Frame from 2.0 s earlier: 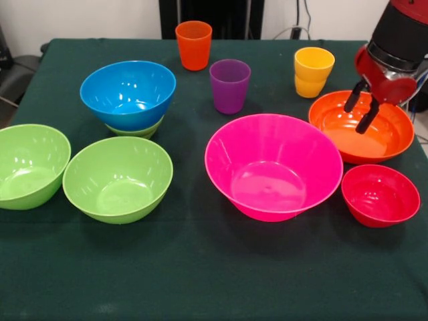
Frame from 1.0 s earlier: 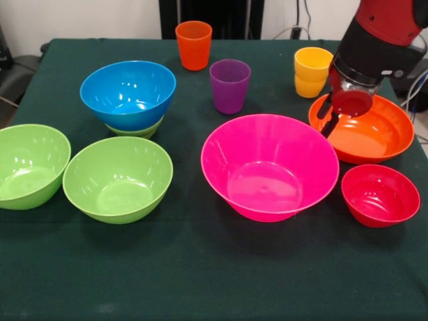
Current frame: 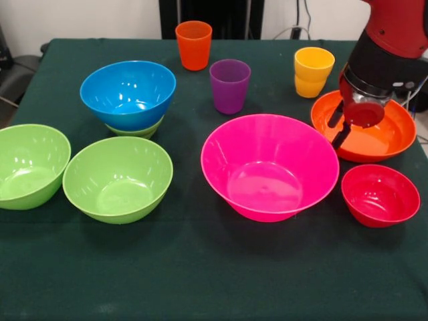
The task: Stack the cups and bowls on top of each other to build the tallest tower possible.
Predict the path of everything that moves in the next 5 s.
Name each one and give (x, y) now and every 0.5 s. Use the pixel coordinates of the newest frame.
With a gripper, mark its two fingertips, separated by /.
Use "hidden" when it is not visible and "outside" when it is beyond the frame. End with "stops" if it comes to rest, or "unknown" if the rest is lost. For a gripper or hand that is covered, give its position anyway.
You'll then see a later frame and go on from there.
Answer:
shallow orange bowl: (363, 126) (362, 125) (358, 126) (346, 130) (344, 126) (334, 120) (334, 118) (343, 110) (345, 81) (348, 61) (332, 59)
large pink bowl: (270, 168) (270, 168) (266, 169) (248, 171) stops
red and black robot gripper: (331, 125)/(334, 147) (336, 134)/(339, 156) (320, 139)/(325, 160) (307, 142)/(311, 162) (317, 142)/(319, 157) (323, 145)/(324, 153) (326, 137)/(327, 144) (333, 111)/(334, 117) (339, 77)/(340, 83) (346, 54)/(347, 59) (331, 52)/(332, 57)

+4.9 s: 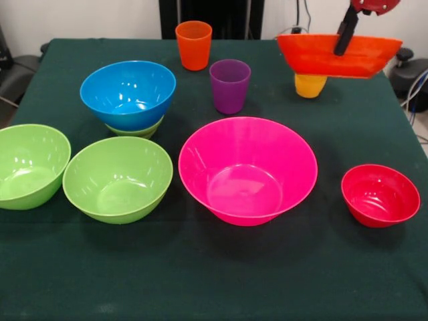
shallow orange bowl: (339, 56) (305, 70) (284, 78) (294, 71) (305, 63) (260, 66) (238, 65) (250, 63) (246, 60) (208, 66) (197, 55)
red and black robot gripper: (337, 49)/(338, 54) (307, 66)/(308, 72) (286, 76)/(287, 82) (299, 67)/(301, 73) (314, 58)/(316, 63) (270, 63)/(272, 68) (250, 62)/(252, 68) (264, 61)/(267, 66) (261, 58)/(264, 63) (217, 62)/(219, 68) (208, 51)/(211, 56)

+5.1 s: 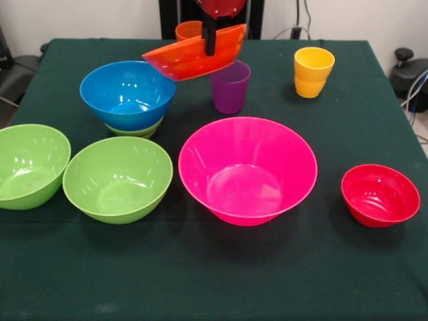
shallow orange bowl: (196, 54) (208, 43) (192, 31) (157, 17) (136, 17) (128, 21) (134, 29) (138, 38) (120, 34) (106, 29) (107, 32)
red and black robot gripper: (207, 49)/(210, 55) (220, 36)/(223, 40) (204, 20)/(207, 25) (169, 2)/(171, 5) (153, 0)/(155, 2) (145, 5)/(147, 9) (150, 17)/(153, 22) (154, 28)/(157, 32) (133, 24)/(136, 28) (116, 19)/(119, 23) (117, 20)/(120, 25)

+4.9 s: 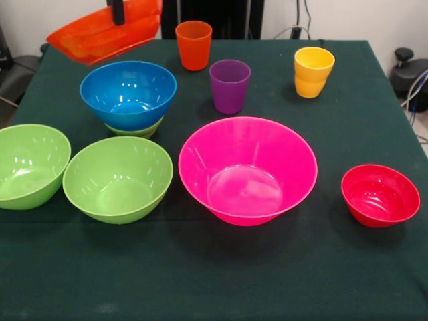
shallow orange bowl: (106, 31) (108, 40) (112, 50) (114, 58) (114, 58) (115, 58) (116, 60) (129, 67) (138, 71) stops
red and black robot gripper: (117, 19)/(120, 24) (120, 29)/(123, 34) (124, 41)/(126, 46) (126, 49)/(129, 54) (127, 50)/(130, 56) (127, 50)/(130, 56) (129, 52)/(132, 57) (145, 60)/(148, 65) (156, 64)/(160, 70) stops

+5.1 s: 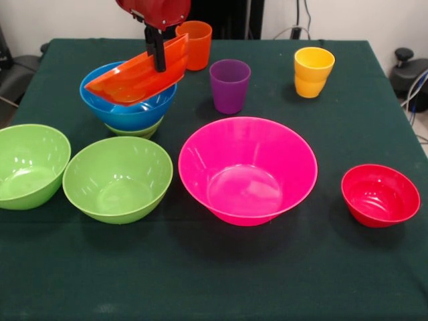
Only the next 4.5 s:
shallow orange bowl: (138, 72) (137, 71) (133, 71) (130, 71) (129, 71) (127, 70) (112, 70) stops
red and black robot gripper: (157, 65)/(160, 70) (156, 65)/(159, 71) (151, 65)/(154, 70) (147, 65)/(150, 70) (146, 66)/(150, 71) (143, 64)/(146, 70) (126, 63)/(129, 68) stops

